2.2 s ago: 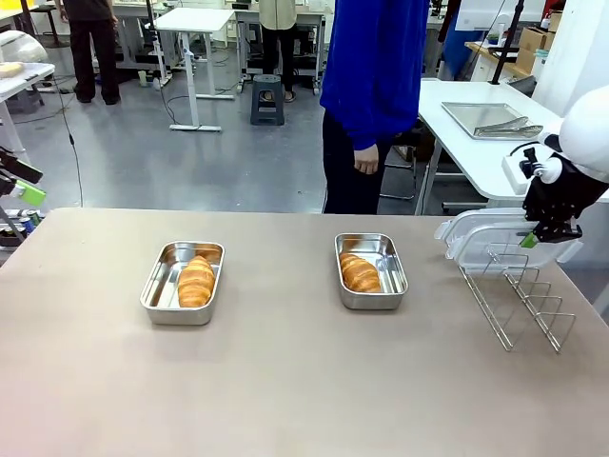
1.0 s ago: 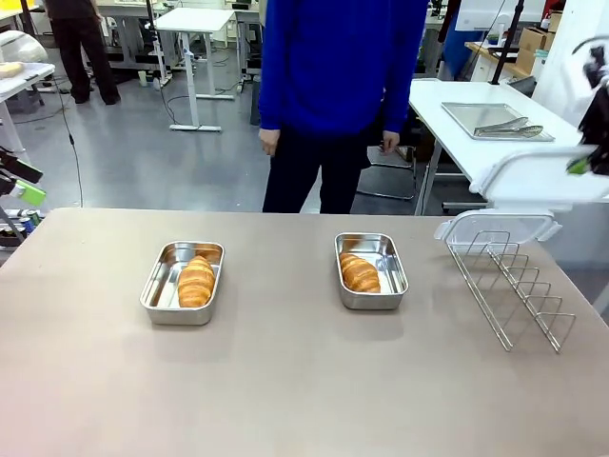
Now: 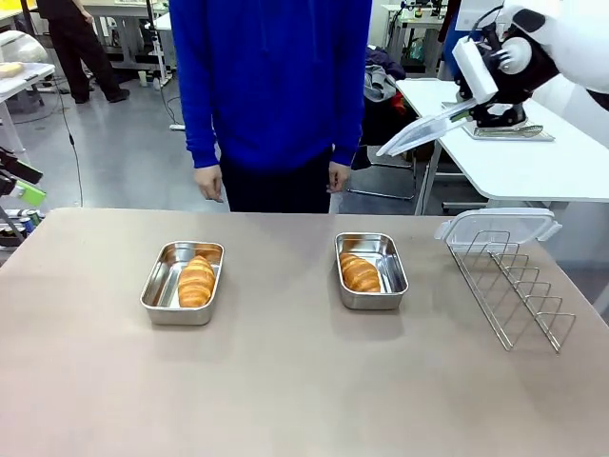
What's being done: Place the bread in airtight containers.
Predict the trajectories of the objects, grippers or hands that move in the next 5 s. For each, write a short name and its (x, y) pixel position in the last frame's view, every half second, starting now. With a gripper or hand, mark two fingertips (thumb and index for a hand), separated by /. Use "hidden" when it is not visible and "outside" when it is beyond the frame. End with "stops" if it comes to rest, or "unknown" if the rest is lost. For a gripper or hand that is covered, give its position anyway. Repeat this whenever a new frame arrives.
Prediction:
clear plastic lid: (430, 129) (424, 120) (424, 118) (426, 118) (426, 118) (418, 122) (367, 138) (258, 168) (208, 195) (185, 258) (183, 275)
hand on the left: (219, 194)/(221, 202) (241, 204)/(240, 210) (320, 161)/(324, 176) (394, 118)/(403, 138) (392, 126)/(399, 136) (382, 129)/(389, 139) (329, 140)/(329, 151) (238, 144)/(216, 162) (184, 181)/(160, 195) (159, 245)/(134, 262) (157, 260)/(138, 274)
hand on the right: (330, 189)/(332, 193) (352, 198)/(352, 203) (402, 146)/(405, 162) (448, 93)/(454, 120) (447, 94)/(452, 121) (440, 99)/(442, 126) (393, 125)/(390, 145) (285, 160)/(302, 177) (245, 184)/(255, 203) (224, 237)/(237, 256) (219, 254)/(230, 271)
robot's right gripper: (452, 114)/(454, 118) (444, 105)/(446, 110) (440, 107)/(443, 112) (441, 107)/(443, 112) (441, 107)/(443, 112) (438, 90)/(452, 121) (473, 48)/(476, 95) (566, 64)/(564, 96) (596, 134)/(603, 160) stops

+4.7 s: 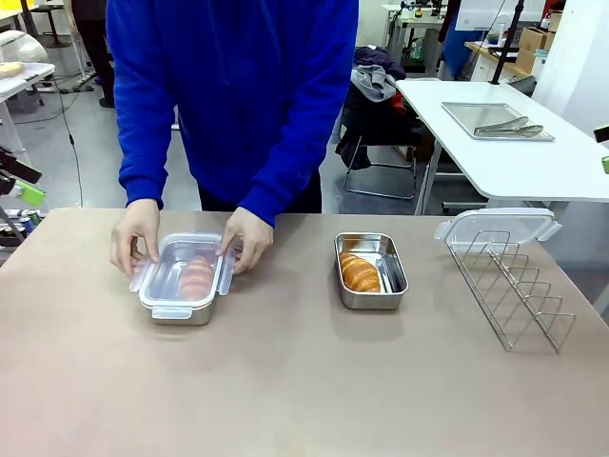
clear plastic lid: (498, 230) (498, 230) (498, 230) (498, 230) (498, 230) (498, 230) (498, 230) (499, 230) (507, 212) (517, 162) (488, 132)
hand on the left: (156, 260)/(131, 277) (157, 261)/(142, 272) (157, 262)/(140, 275) (158, 264)/(138, 278) (158, 265)/(138, 280) (161, 264)/(148, 274) (179, 250)/(167, 258) (188, 244)/(175, 252) (204, 212)/(195, 220) (204, 203)/(199, 210) (225, 210)/(219, 216)
hand on the right: (220, 252)/(235, 270) (219, 255)/(227, 271) (219, 257)/(228, 275) (218, 259)/(228, 279) (218, 260)/(227, 282) (212, 267)/(217, 287) (181, 295)/(188, 310) (168, 305)/(175, 319) (257, 227)/(263, 236) (324, 176)/(328, 183) (335, 186)/(337, 192)
robot's right gripper: (597, 136)/(604, 163) (597, 137)/(605, 163) (598, 137)/(605, 163) (542, 150)/(545, 184) (522, 184)/(533, 217) (507, 206)/(516, 228) (506, 207)/(514, 227) (509, 218)/(511, 223) (515, 209)/(517, 214) (546, 154)/(548, 160) (523, 105)/(527, 113)

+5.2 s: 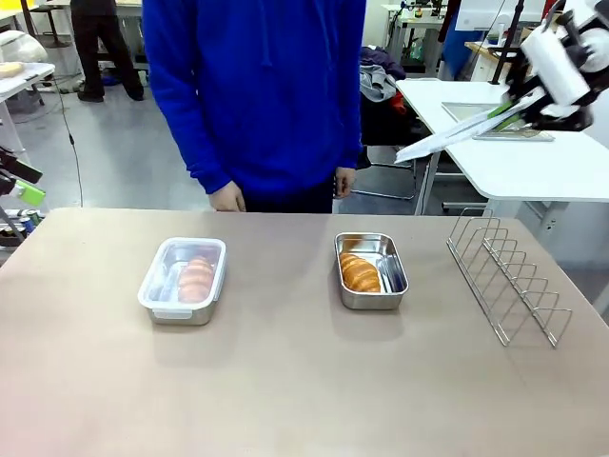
clear plastic lid: (466, 129) (443, 144) (443, 143) (442, 142) (438, 141) (392, 166) (371, 226) (369, 258) (370, 260) stops
hand on the left: (244, 209)/(237, 215) (302, 172)/(309, 188) (371, 154)/(379, 175) (396, 158)/(405, 174) (395, 153)/(400, 170) (361, 172)/(364, 189) (347, 222)/(340, 242) (340, 246)/(325, 267) (341, 249)/(328, 270) (342, 252)/(331, 273) (365, 260)/(362, 287)
hand on the right: (339, 192)/(340, 198) (400, 162)/(394, 179) (469, 120)/(458, 145) (464, 121)/(459, 135) (459, 119)/(457, 132) (422, 134)/(436, 155) (396, 211)/(414, 227) (392, 244)/(411, 254) (393, 246)/(408, 257) (394, 248)/(406, 260) (377, 235)/(390, 255)
robot's right gripper: (492, 117)/(496, 125) (461, 136)/(466, 143) (463, 134)/(468, 141) (464, 134)/(469, 141) (457, 123)/(469, 145) (439, 108)/(443, 156) outside outside outside stops

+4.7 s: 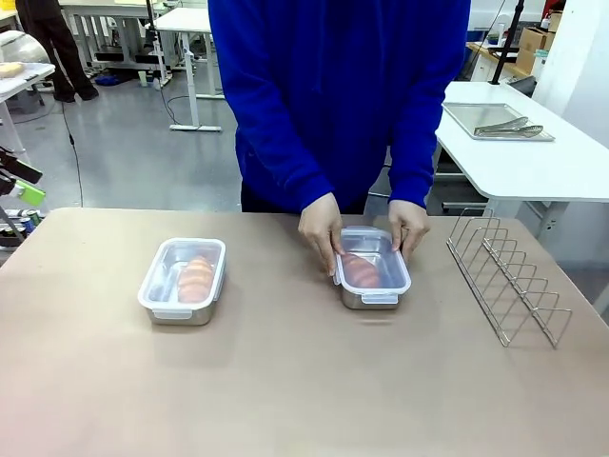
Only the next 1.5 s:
hand on the left: (343, 253)/(332, 274) (381, 265)/(383, 296) (383, 274)/(384, 301) (259, 182)/(251, 188)
hand on the right: (395, 248)/(404, 261) (365, 227)/(381, 251) (371, 232)/(383, 250) (379, 189)/(387, 196)

